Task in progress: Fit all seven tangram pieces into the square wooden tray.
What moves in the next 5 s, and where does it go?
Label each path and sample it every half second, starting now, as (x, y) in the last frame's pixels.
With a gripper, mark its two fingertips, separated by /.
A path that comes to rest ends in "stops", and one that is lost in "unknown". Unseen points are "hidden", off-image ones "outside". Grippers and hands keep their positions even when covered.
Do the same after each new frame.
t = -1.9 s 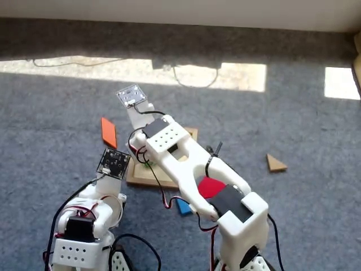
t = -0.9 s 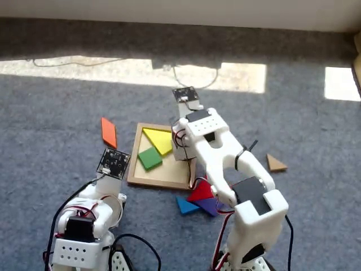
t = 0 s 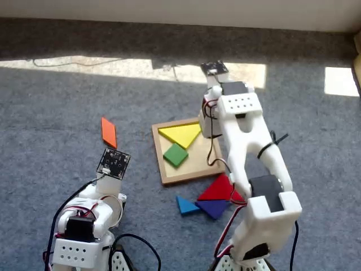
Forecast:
square wooden tray: (188, 149) (188, 149) (188, 149) (188, 149) (188, 149) (188, 149) (188, 149) (184, 143) (178, 133) stops
large yellow triangle: (183, 134) (183, 134) (183, 134) (183, 134) (183, 134) (183, 134) (183, 134) (179, 128) (172, 119) stops
green square: (175, 155) (175, 155) (175, 155) (175, 155) (175, 155) (175, 155) (175, 155) (172, 149) (167, 141) stops
large red triangle: (221, 190) (221, 190) (222, 192) (231, 198) (236, 201) (236, 201) (231, 192) (219, 177) (202, 161) (199, 161) (199, 164)
purple triangle: (214, 207) (214, 207) (214, 208) (214, 210) (214, 210) (213, 209) (211, 212) stops
right gripper: (213, 137)/(219, 135) (213, 167)/(218, 166) (217, 181)/(223, 180) (237, 184)/(243, 184) (239, 194)/(248, 192) (229, 204)/(246, 198) (231, 205)/(248, 197) (230, 196)/(246, 189) (225, 184)/(244, 176) (215, 175)/(236, 170) (205, 167)/(228, 165)

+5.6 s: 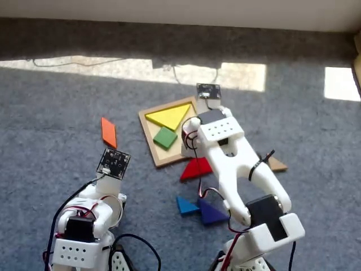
large red triangle: (199, 168) (198, 169) (200, 174) (200, 176) (202, 179) (203, 181) (202, 182) stops
right gripper: (192, 158)/(217, 159) (188, 159)/(216, 163) (190, 165)/(218, 170) (191, 167)/(220, 172) (196, 167)/(223, 169) (201, 166)/(228, 165) (204, 164)/(235, 161) (193, 175)/(231, 172) (186, 182)/(228, 179) (185, 182)/(226, 178) (186, 183)/(223, 180)

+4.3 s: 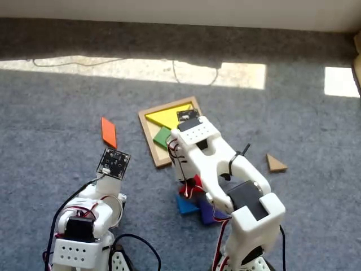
large red triangle: (200, 182) (200, 182) (200, 182) (199, 182) (199, 184) (198, 188) (198, 197) (199, 209) (200, 215) (201, 215) (204, 214)
small blue triangle: (186, 206) (186, 206) (186, 206) (186, 206) (186, 206) (185, 209) (185, 213) (184, 218) (183, 221) hidden hidden
purple triangle: (210, 213) (210, 213) (210, 213) (210, 213) (210, 213) (211, 214) (213, 219) (216, 226) (218, 230) hidden hidden
right gripper: (185, 182)/(227, 178) (185, 183)/(224, 179) (184, 184)/(221, 181) (183, 183)/(218, 179) (184, 182)/(217, 180) (187, 182)/(217, 181) (191, 186)/(222, 183) (198, 193)/(228, 187) (198, 203)/(228, 195) (190, 221)/(218, 207) (186, 232)/(213, 215)

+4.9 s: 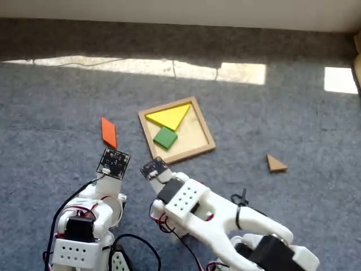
large red triangle: (202, 215) (210, 213) (217, 207) (217, 191) (216, 156) (216, 146) (205, 135) (190, 124) (180, 116) (183, 119) (189, 126)
right gripper: (183, 235)/(210, 216) (198, 222)/(222, 208) (211, 211)/(224, 204) (213, 197)/(221, 192) (214, 166)/(220, 163) (215, 156)/(221, 153) (204, 147)/(210, 145) (190, 137)/(197, 136) (180, 130)/(186, 129) (183, 133)/(190, 132) (191, 134)/(202, 133)

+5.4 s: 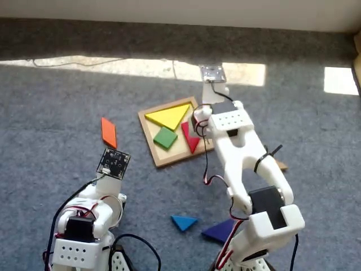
large yellow triangle: (170, 116) (170, 116) (168, 115) (164, 114) (163, 114) (163, 114) (163, 114) (163, 114) (164, 114) (167, 115) (169, 116)
large red triangle: (195, 133) (195, 133) (192, 124) (189, 119) (188, 119) (188, 119) (188, 119) (188, 120) (188, 120) (190, 122) (191, 123)
right gripper: (199, 134)/(217, 133) (205, 130)/(221, 129) (205, 132)/(217, 130) (202, 121)/(214, 120) (201, 108)/(211, 107) (192, 109)/(202, 108) (186, 126)/(196, 124) (187, 137)/(197, 135) (200, 138)/(209, 135) (201, 137)/(211, 134) (198, 156)/(208, 151)

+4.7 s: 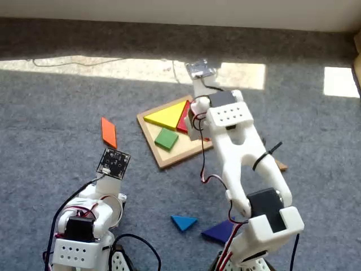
small blue triangle: (184, 222) hidden hidden hidden hidden (172, 219) (172, 217) (172, 216) (172, 216) hidden hidden
right gripper: (200, 137)/(210, 134) (197, 168)/(207, 162) (193, 200)/(205, 190) (190, 231)/(202, 217) (185, 235)/(196, 220) (183, 231)/(192, 218) (183, 225)/(194, 215) (178, 220)/(194, 215) (174, 214)/(193, 214) (168, 216)/(197, 218) (168, 222)/(198, 223)

